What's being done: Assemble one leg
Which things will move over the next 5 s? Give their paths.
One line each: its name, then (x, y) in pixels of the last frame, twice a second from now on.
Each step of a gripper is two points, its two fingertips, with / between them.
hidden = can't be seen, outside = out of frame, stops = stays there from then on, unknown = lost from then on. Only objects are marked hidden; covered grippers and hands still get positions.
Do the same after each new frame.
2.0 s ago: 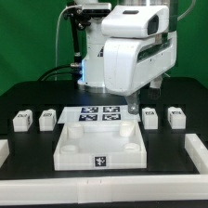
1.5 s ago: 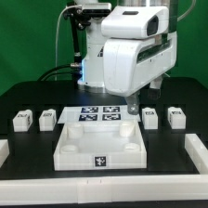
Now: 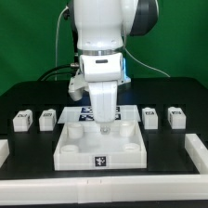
white square tabletop: (100, 145) (101, 145) (101, 147) (101, 151) (105, 152) (125, 156) (143, 159) (150, 159) stops
gripper: (105, 132)/(103, 119) (100, 136)/(100, 122) (98, 136)/(99, 126) (98, 131)/(98, 130) (98, 131)/(98, 130) (118, 136)/(118, 135) (135, 140)/(135, 138) (142, 139)/(142, 138) (142, 143)/(140, 135) (142, 147)/(139, 132) (142, 147)/(139, 132)

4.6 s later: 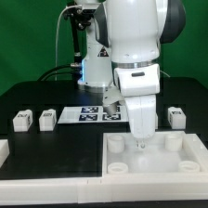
gripper: (142, 147)/(139, 132) (141, 141)/(139, 128) (164, 106)/(176, 97) (163, 106)/(187, 99) (167, 106)/(197, 101) (168, 107)/(198, 104) (164, 111)/(193, 108) (169, 115)/(197, 113) (168, 115)/(195, 113) (170, 116)/(193, 115) (175, 116)/(187, 115)

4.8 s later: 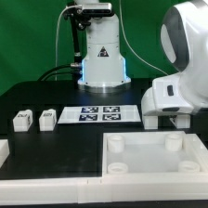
white table leg with tags: (180, 117) (180, 117) (179, 105) (175, 87) (159, 91) (173, 98) (187, 106) (200, 120) (198, 122) (185, 135) (192, 137)
gripper: (175, 116)/(188, 115) (175, 116)/(187, 115) (174, 103)/(187, 102) (168, 82)/(183, 79) (151, 86)/(167, 84) (145, 69)/(162, 69) (163, 88)/(180, 86) (188, 108)/(206, 105) (184, 111)/(201, 109) (172, 124)/(190, 121) (181, 126)/(198, 123)

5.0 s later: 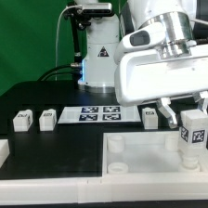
white table leg with tags: (192, 137) (191, 141) (190, 144) (191, 145) (191, 145) (191, 145) (191, 145) (191, 145) (191, 145) (191, 145) (189, 145)
gripper: (181, 126)/(198, 123) (180, 131)/(196, 128) (178, 134)/(195, 131) (174, 136)/(199, 131) (168, 137)/(204, 130) (173, 120)/outside (181, 125)/outside (174, 134)/outside (174, 135)/outside (169, 142)/outside (179, 139)/(198, 136)

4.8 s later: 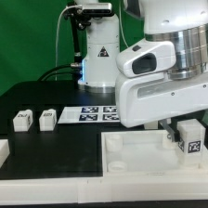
gripper: (176, 141)/(203, 134) (178, 138)/(198, 137) (181, 136)/(195, 141) (190, 134)/(200, 144) (180, 130)/outside (176, 135)/outside (175, 143)/outside (181, 140)/(201, 139) (183, 139)/(197, 143) (190, 137)/(200, 144) (176, 138)/outside

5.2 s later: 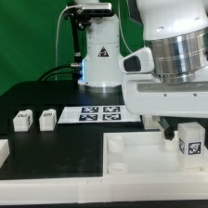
gripper: (173, 139)/outside (170, 145)/outside (181, 143)/(201, 141) (180, 141)/(197, 144) (187, 140)/(197, 146) (183, 138)/(203, 146) (172, 138)/outside (172, 141)/(206, 137) (179, 139)/(199, 140) (190, 136)/(198, 142) (184, 134)/(203, 145)

